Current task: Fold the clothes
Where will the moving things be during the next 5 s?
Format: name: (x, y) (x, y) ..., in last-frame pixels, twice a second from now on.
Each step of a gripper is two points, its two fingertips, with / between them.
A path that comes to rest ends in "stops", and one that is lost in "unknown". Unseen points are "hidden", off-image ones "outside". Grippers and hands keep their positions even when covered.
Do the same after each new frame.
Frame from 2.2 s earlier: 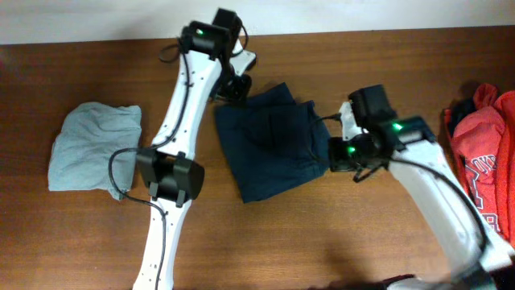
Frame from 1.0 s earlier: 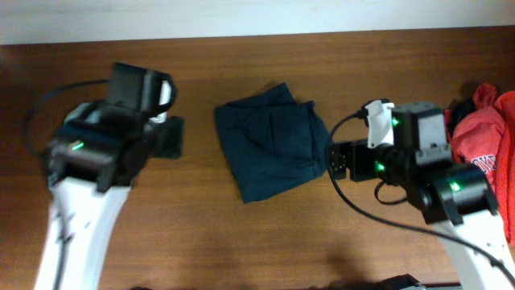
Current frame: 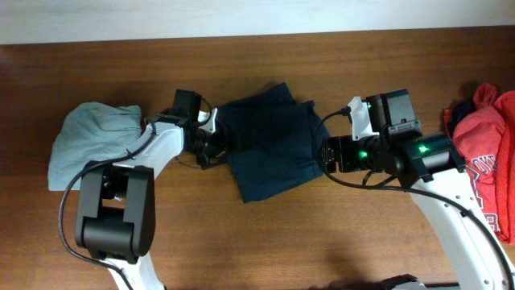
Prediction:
folded navy garment: (272, 143) (279, 142) (284, 140) (286, 139) (291, 151) (293, 152) (293, 153) (292, 154) (295, 156) (274, 143) (206, 123)
robot's left gripper: (226, 157)/(251, 143) (245, 161)/(268, 143) (254, 175)/(272, 158) (258, 162)/(263, 157) (262, 173)/(262, 173) (262, 171)/(263, 171) (249, 170)/(267, 160) (256, 165)/(271, 157) (265, 155)/(266, 155) (255, 140)/(256, 140) (176, 115)/(177, 115)
robot's right gripper: (320, 153)/(356, 149) (321, 153)/(355, 149) (321, 155)/(355, 151) (321, 155)/(355, 151) (320, 152)/(337, 151) (293, 165)/(298, 165) (290, 171)/(295, 172) (287, 172)/(292, 173) (288, 174)/(292, 174) (321, 153)/(326, 153) (332, 149)/(338, 149)

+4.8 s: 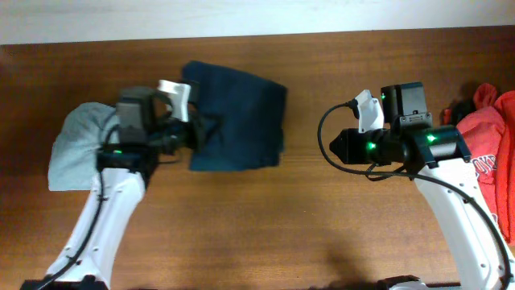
folded navy garment: (237, 118) (159, 129) (100, 141) (87, 149) (87, 153) stops
folded light grey-blue garment: (96, 149) (96, 150) (87, 155) (77, 162) (74, 163) (74, 163) (73, 164) (73, 164) hidden hidden hidden
robot's left gripper: (219, 117)/(220, 117) (126, 128)/(127, 128) (75, 142)/(76, 141) (50, 167)/(70, 153) outside/(31, 128) (57, 150)/(57, 150) (74, 163)/(82, 154) (79, 90)/(99, 90) (101, 143)/(160, 164) (103, 157)/(161, 177) (102, 157)/(161, 177)
robot's right gripper: (332, 147)/(338, 147) (332, 149)/(338, 149) (333, 151)/(338, 151) (337, 155)/(342, 155) (339, 155)/(345, 156) (339, 155)/(345, 156) (339, 155)/(345, 156) (341, 140)/(361, 139) (361, 154)/(406, 145) (363, 160)/(409, 153) (368, 160)/(416, 154)

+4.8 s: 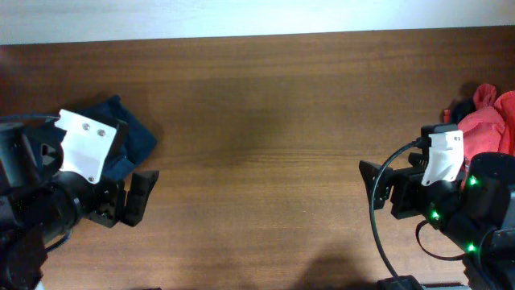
robot's left gripper: (102, 157)/(161, 177) (102, 157)/(161, 177) (102, 157)/(161, 177) (102, 157)/(161, 177) (102, 157)/(161, 177) (90, 134)/(153, 155) (133, 157)/(181, 176) (159, 190)/(201, 209) stops
robot's right gripper: (362, 162)/(409, 155) (400, 177)/(458, 170) (373, 188)/(419, 186) (351, 189)/(390, 182) stops

